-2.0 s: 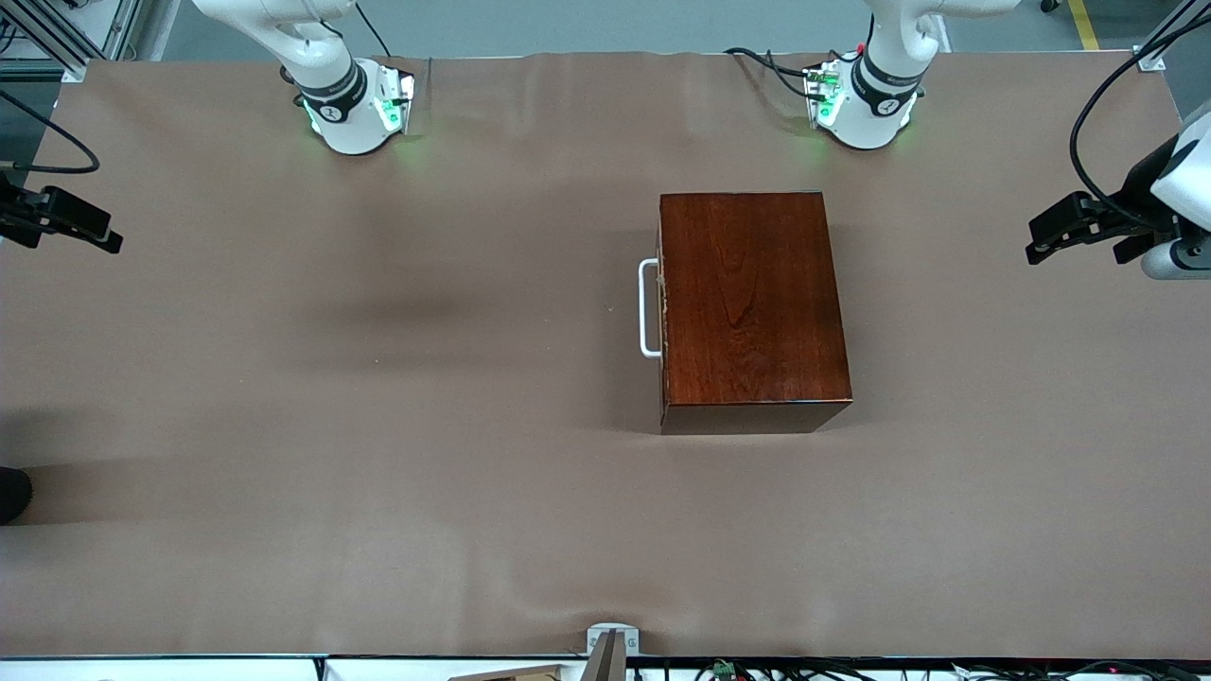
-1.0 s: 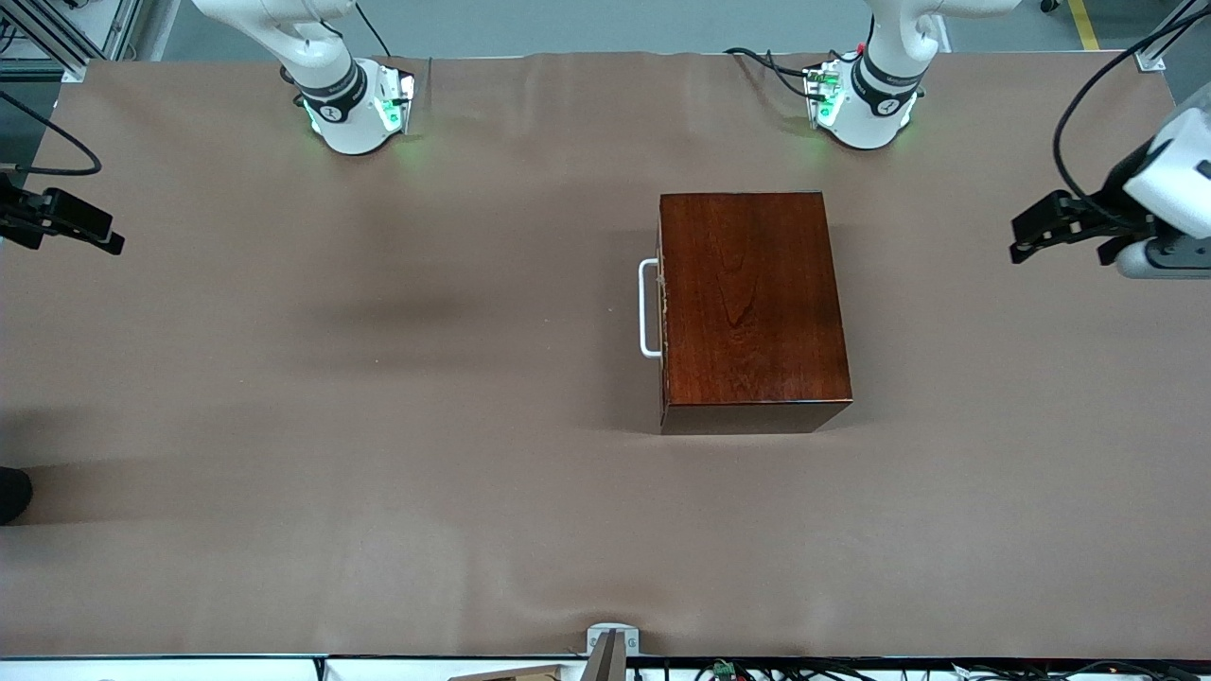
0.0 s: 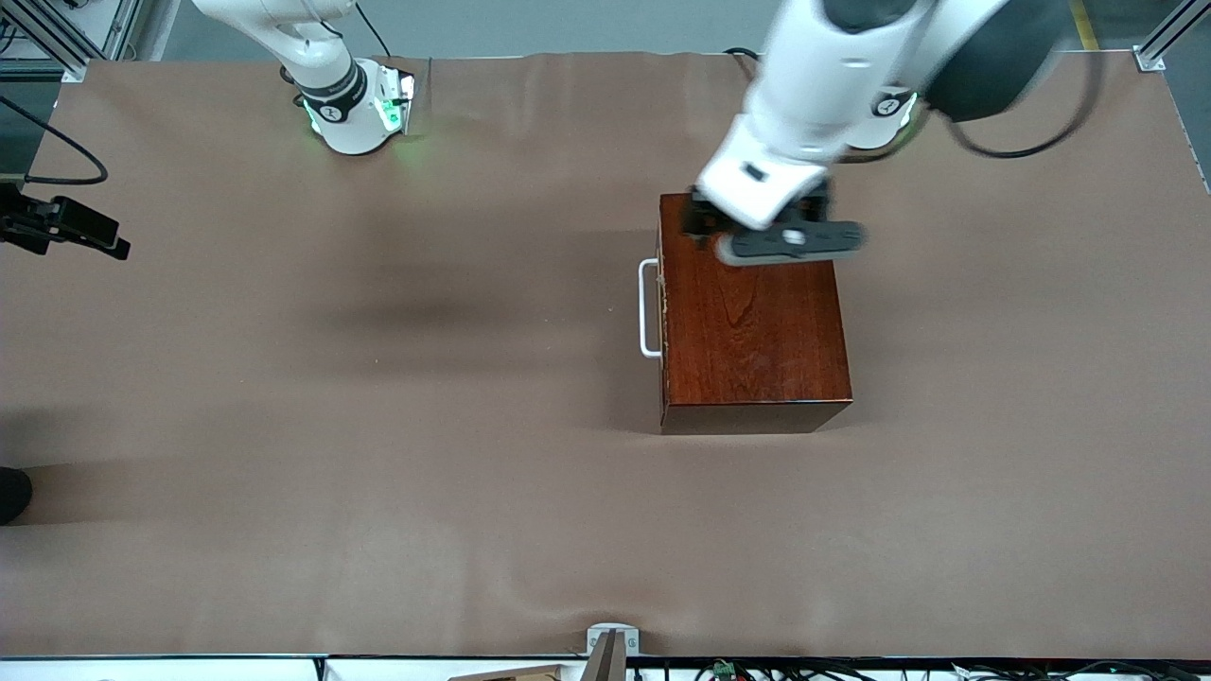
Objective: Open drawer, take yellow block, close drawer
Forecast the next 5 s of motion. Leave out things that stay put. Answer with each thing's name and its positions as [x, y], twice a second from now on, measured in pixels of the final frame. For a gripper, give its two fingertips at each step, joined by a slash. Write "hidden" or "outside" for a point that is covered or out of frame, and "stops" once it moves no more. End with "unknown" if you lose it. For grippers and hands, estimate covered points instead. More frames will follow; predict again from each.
wooden drawer with white handle: [738, 310] [738, 310] [738, 310] [738, 310] [738, 310] [738, 310] [738, 310] [738, 310] [738, 310] [726, 310] [704, 310]
robot's left gripper: [697, 244]/[770, 239] [577, 220]/[643, 217] [577, 247]/[635, 243] [592, 271]/[647, 270] [601, 291]/[655, 290] [596, 300]/[649, 297] [596, 304]/[648, 301] [592, 307]/[644, 304] [594, 309]/[645, 306] [581, 314]/[632, 311] [557, 311]/[609, 310]
robot's right gripper: [50, 248]/[124, 252] [49, 248]/[124, 253] [49, 249]/[124, 253] [49, 249]/[124, 254] [49, 249]/[124, 254] [50, 252]/[125, 257] [66, 266]/[139, 270] [71, 270]/[145, 273] stops

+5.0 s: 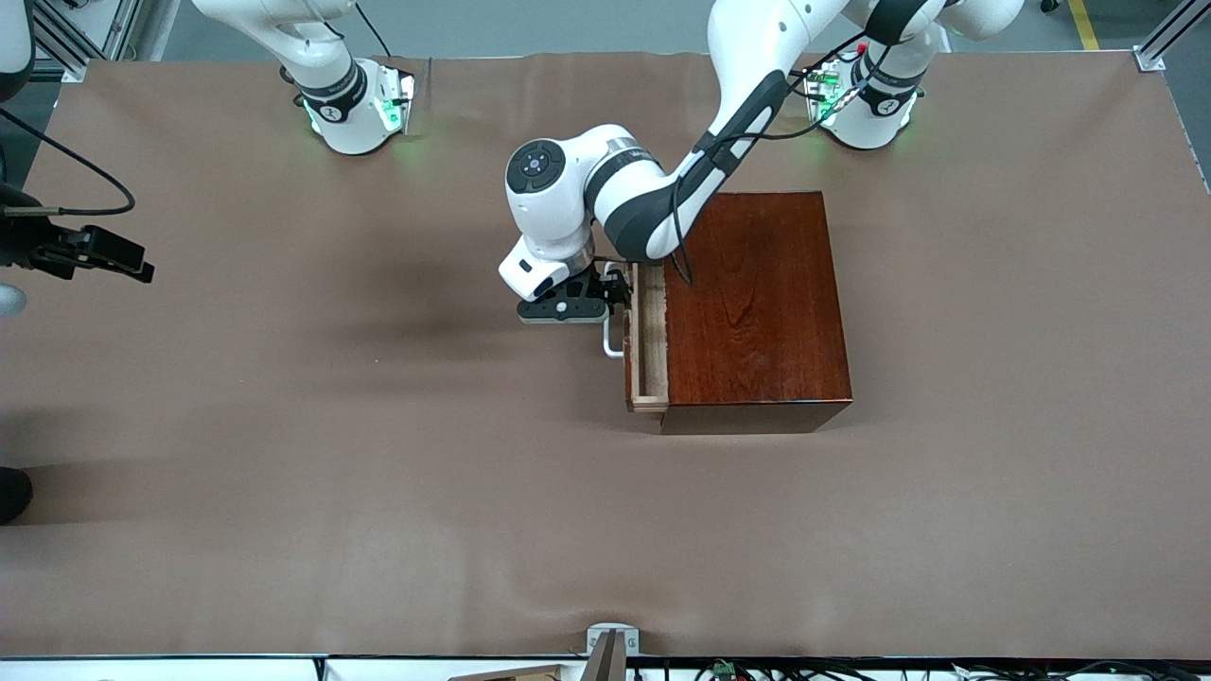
wooden drawer with white handle: [702, 310] [685, 310] [670, 310] [659, 310] [648, 310] [640, 310] stops
yellow block: hidden [666, 312] [653, 312] [641, 312] [629, 312] [622, 312] [617, 312] stops
robot's left gripper: [556, 310]/[608, 310] [540, 309]/[592, 309] [523, 307]/[576, 308] [514, 306]/[568, 308] [498, 303]/[551, 308] [490, 301]/[543, 306] [489, 301]/[542, 306] [488, 301]/[542, 305] [469, 286]/[525, 291] [500, 275]/[562, 272] [622, 242]/[692, 231]
robot's right gripper: [75, 272]/[148, 275] [71, 272]/[144, 275] [71, 272]/[144, 275] [93, 279]/[166, 280] [127, 282]/[194, 290] [160, 272]/[219, 299] [206, 262]/[253, 306] [231, 262]/[268, 314] [223, 268]/[258, 322] [221, 268]/[251, 324] [308, 271]/[335, 329]

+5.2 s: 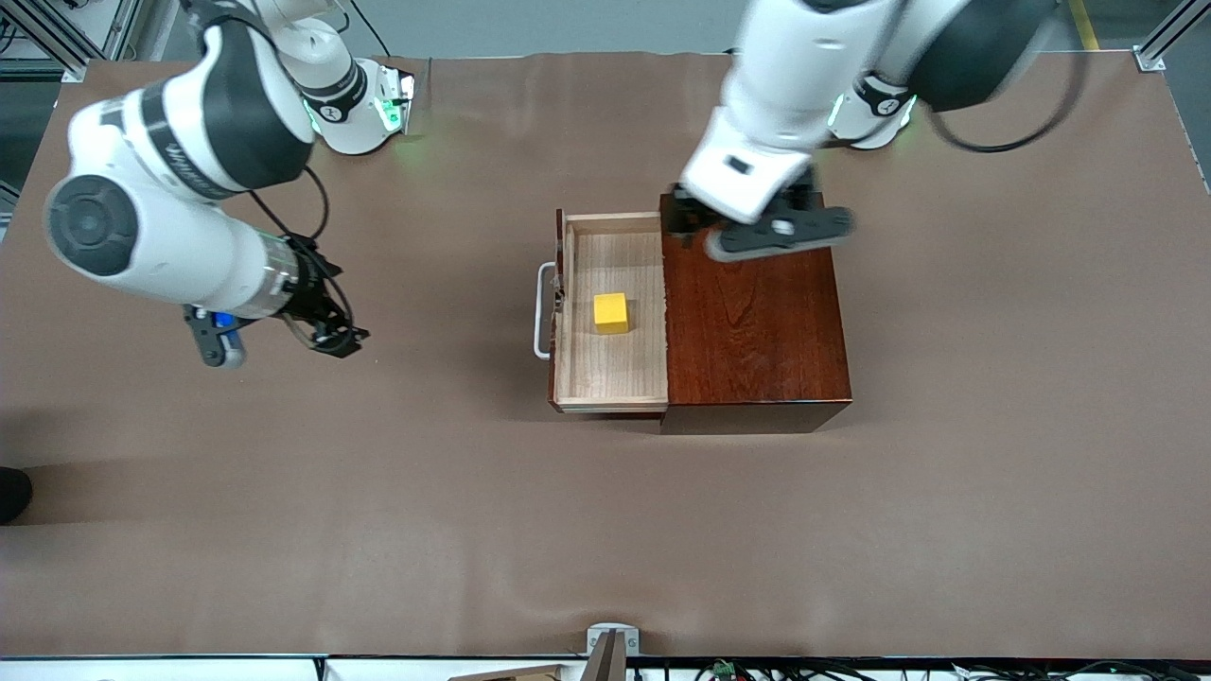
yellow block: [611, 312] [611, 312] [611, 312] [611, 312] [611, 312] [611, 312] [611, 316] [614, 320] [606, 323] [578, 321] [506, 321]
robot's left gripper: [683, 242]/[756, 231] [858, 254]/[932, 244] [967, 255]/[1039, 245] [1009, 256]/[1084, 254] [1010, 258]/[1087, 259] [1011, 262]/[1087, 263] stops
robot's right gripper: [337, 275]/[362, 333] [442, 276]/[467, 331] [533, 280]/[547, 335] [582, 280]/[593, 332] [602, 285]/[607, 337] [608, 288]/[612, 338] [617, 302]/[619, 333] [620, 303]/[622, 332] [614, 310]/[615, 340] [583, 301]/[587, 333] [508, 303]/[520, 335]

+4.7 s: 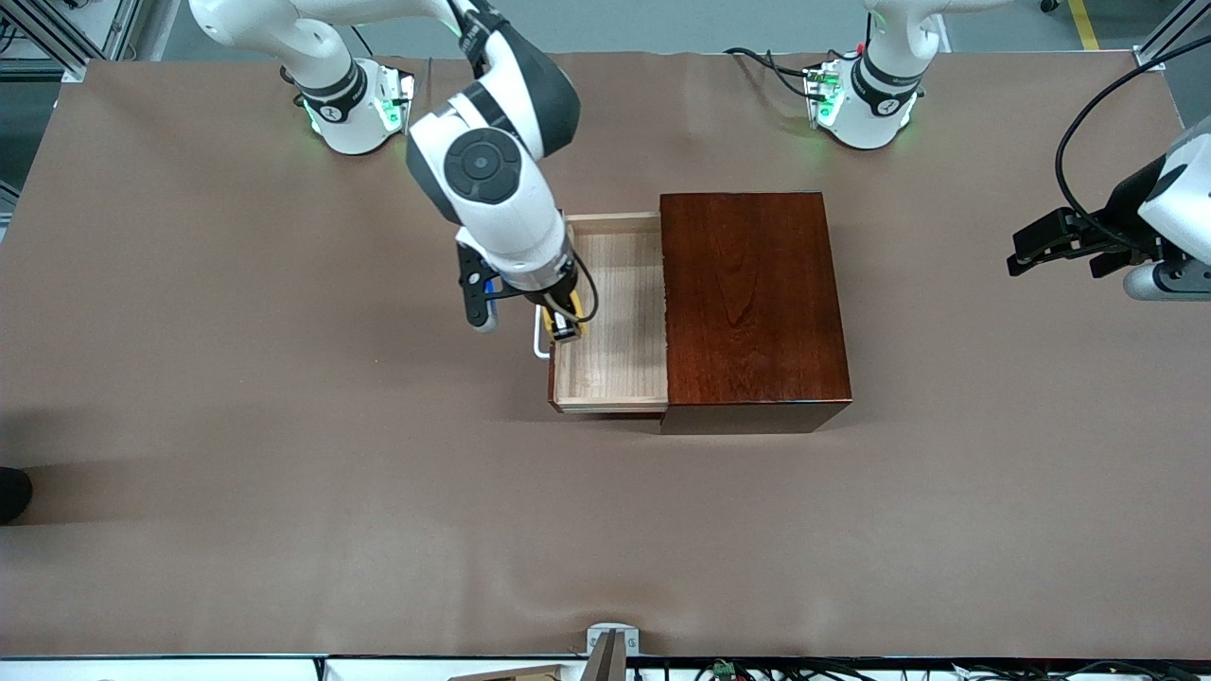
yellow block: [564, 320] [474, 322] [387, 334] [299, 347] [263, 365] [245, 385] [233, 404] [245, 420] [257, 435] [265, 443] [267, 445]
robot's left gripper: [1014, 269]/[1090, 270] [1013, 271]/[1090, 272] [993, 277]/[1070, 281] [867, 271]/[944, 291] [697, 206]/[759, 244] [574, 199]/[613, 248] [549, 218]/[568, 271] [529, 250]/[532, 299] [539, 276]/[534, 324] stops
robot's right gripper: [566, 299]/[573, 331] [470, 306]/[485, 337] [361, 317]/[384, 342] [284, 331]/[312, 347] [202, 346]/[235, 352] [199, 377]/[234, 380] [218, 400]/[250, 402] [239, 416]/[269, 419] [243, 428]/[272, 431] [251, 438]/[279, 441] [237, 438]/[285, 443]

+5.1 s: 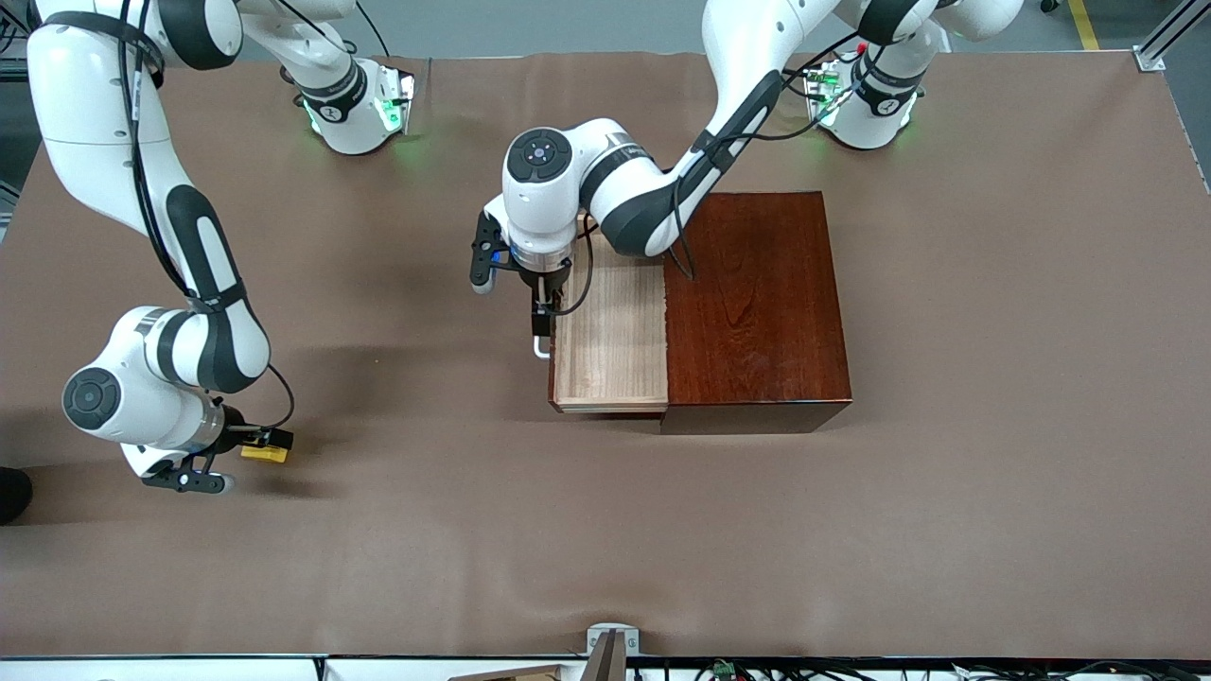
wooden drawer with white handle: [632, 310] [642, 310] [659, 310] [670, 310] [694, 310] [717, 310] [734, 310] stops
robot's left gripper: [546, 282]/[543, 330] [555, 282]/[554, 331] [570, 283]/[571, 334] [582, 282]/[583, 333] [606, 282]/[607, 333] [633, 280]/[635, 331] [652, 277]/[655, 329] [654, 276]/[657, 328] [613, 291]/[618, 340] [615, 297]/[639, 351] [826, 318]/[891, 371]
robot's right gripper: [237, 438]/[285, 443] [230, 430]/[279, 435] [206, 404]/[261, 406] [168, 356]/[230, 355] [125, 304]/[193, 302] [88, 266]/[160, 266] [76, 254]/[149, 258] [67, 239]/[140, 244] stops

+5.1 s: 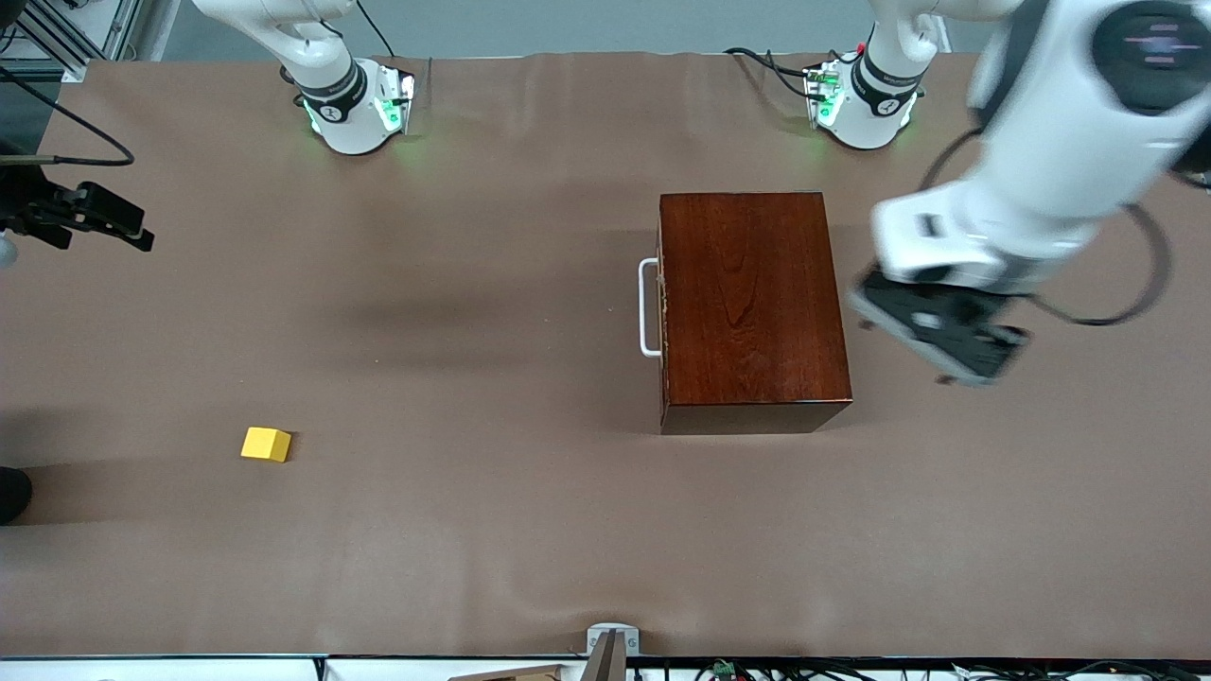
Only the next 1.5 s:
robot's left gripper: [867, 326]/[939, 376] [1018, 310]/[1106, 347] [1039, 262]/[1129, 280] [1021, 248]/[1105, 252]

